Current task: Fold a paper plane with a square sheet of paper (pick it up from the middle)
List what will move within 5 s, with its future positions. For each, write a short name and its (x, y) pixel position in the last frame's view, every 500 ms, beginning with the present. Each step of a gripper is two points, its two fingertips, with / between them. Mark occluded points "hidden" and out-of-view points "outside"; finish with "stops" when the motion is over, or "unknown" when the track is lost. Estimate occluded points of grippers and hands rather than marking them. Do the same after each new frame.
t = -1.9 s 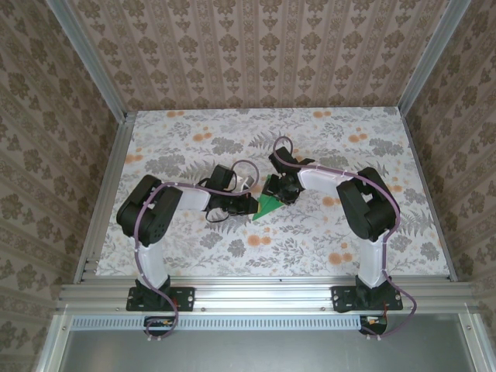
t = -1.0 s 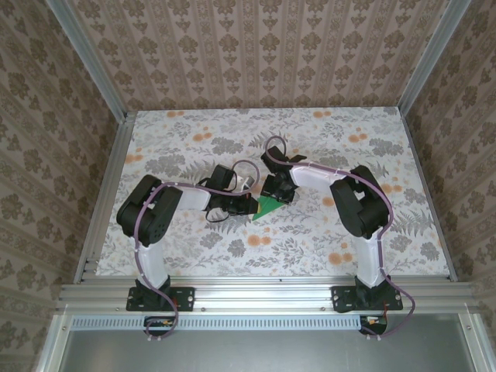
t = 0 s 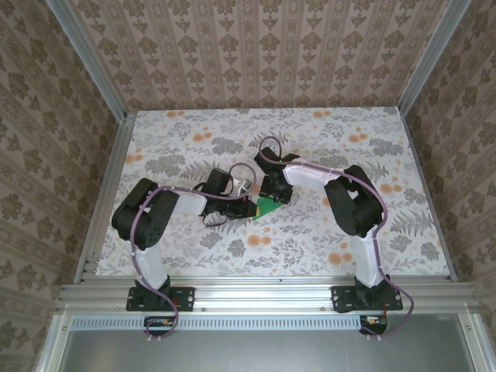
robot's right gripper: (269, 199)/(281, 203) (269, 199)/(281, 203) (269, 199)/(282, 203) (269, 199)/(282, 203) (269, 199)/(282, 203) (269, 199)/(282, 203) (268, 198)/(281, 202) (270, 191)/(281, 196) (261, 199)/(261, 199) stops

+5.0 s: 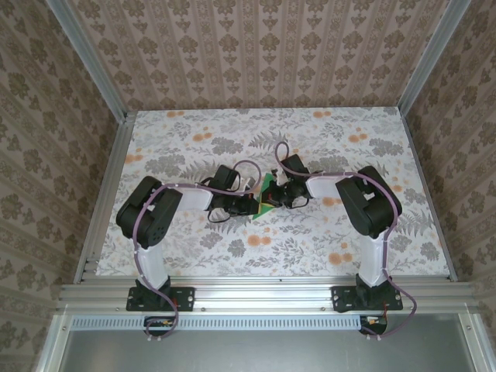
robot's left gripper: (258, 212)/(258, 212) (258, 211)/(258, 211) (258, 211)/(258, 211) (257, 213)/(257, 213) (257, 213)/(257, 213) (257, 214)/(257, 214) (257, 214)/(257, 214) (256, 215)/(256, 215) (255, 216)/(256, 216) (251, 220)/(251, 220) (250, 222)/(250, 222)
robot's right gripper: (262, 202)/(262, 202) (271, 188)/(271, 188) (274, 181)/(274, 181) (293, 165)/(293, 165) (272, 185)/(273, 186) (262, 197)/(262, 198) (272, 181)/(273, 181) (264, 187)/(265, 187) (263, 196)/(264, 197) stops

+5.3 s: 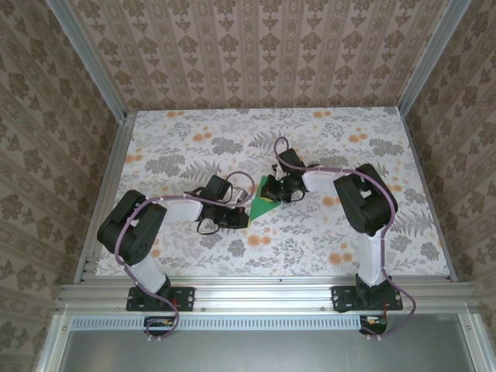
green folded paper: (267, 195) (269, 195) (270, 194) (268, 194) (276, 186) (296, 177) (288, 185) (277, 193) (273, 194) stops
robot's left gripper: (247, 226)/(247, 226) (236, 215)/(242, 214) (223, 189)/(241, 188) (216, 187)/(238, 183) (208, 188)/(230, 181) (188, 189)/(209, 178) (174, 187)/(195, 173) (172, 187)/(193, 173) (175, 192)/(196, 178) (178, 194)/(199, 181) (180, 194)/(200, 181)
robot's right gripper: (262, 197)/(263, 198) (262, 187)/(269, 190) (272, 176)/(287, 182) (267, 185)/(275, 189) (270, 178)/(270, 178) (289, 168)/(289, 168) (278, 183)/(280, 182) (260, 194)/(268, 188) (270, 186)/(284, 184) (286, 206)/(300, 205) (286, 204)/(294, 205)

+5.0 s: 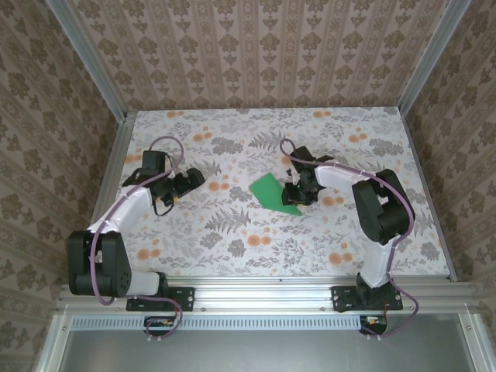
green folded paper: (272, 195) (257, 194) (255, 195) (255, 195) (254, 195) (256, 195) (257, 195) (257, 195) stops
robot's left gripper: (180, 194)/(201, 181) (191, 200)/(211, 187) (200, 202)/(220, 190) (202, 202)/(222, 190) (204, 205)/(225, 193) (217, 204)/(233, 195) (244, 209)/(252, 205) (250, 209)/(254, 207) (250, 206)/(250, 206) (250, 203)/(250, 203) (250, 202)/(254, 203)
robot's right gripper: (286, 204)/(294, 205) (262, 209)/(268, 212) (261, 200)/(270, 203) (257, 206)/(267, 206) (263, 209)/(269, 209) (265, 209)/(269, 209) (266, 209)/(270, 209) (266, 209)/(269, 209) (266, 203)/(272, 205) (259, 201)/(261, 202) (261, 204)/(263, 205)

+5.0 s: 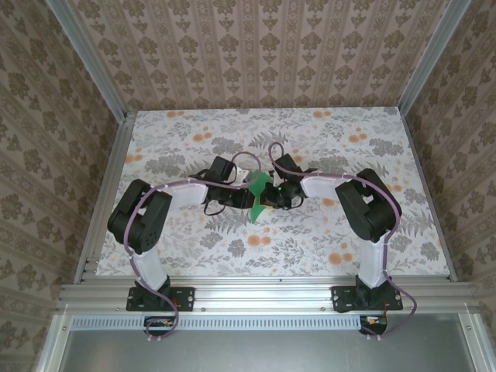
robot's left gripper: (250, 202)/(253, 203) (249, 210)/(254, 210) (248, 210)/(249, 210) (246, 211)/(246, 211) (247, 211)/(247, 211) (248, 211)/(248, 211) (247, 211)/(247, 211) (246, 211)/(246, 211) (246, 209)/(246, 209) (238, 204)/(251, 212) (240, 208)/(250, 209)
robot's right gripper: (261, 204)/(263, 205) (259, 203)/(261, 203) (259, 202)/(261, 203) (259, 198)/(262, 200) (257, 193)/(263, 198) (254, 184)/(263, 195) (255, 183)/(263, 191) (259, 189)/(263, 192) (259, 192)/(261, 194) (263, 196)/(263, 196) (262, 196)/(262, 196)

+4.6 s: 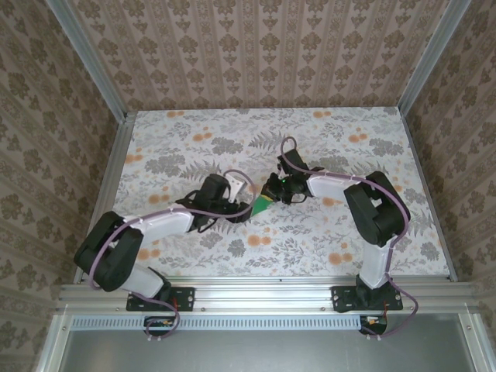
green folded paper: (265, 197) (265, 196) (265, 195) (270, 196) (270, 196) (271, 196) (273, 197) (275, 200) stops
robot's left gripper: (236, 202)/(249, 209) (242, 209)/(251, 210) (247, 206)/(253, 206) (249, 202)/(256, 202) (252, 212)/(257, 213) (253, 215)/(254, 215) (253, 214)/(254, 214) (252, 213)/(254, 214) (249, 205)/(259, 212) (256, 204)/(260, 205) (260, 208)/(263, 209)
robot's right gripper: (262, 195)/(262, 195) (262, 196)/(262, 196) (264, 195)/(264, 195) (268, 198)/(268, 198) (268, 197)/(268, 198) (269, 197)/(269, 197) (270, 196)/(271, 197) (273, 201)/(274, 201) stops

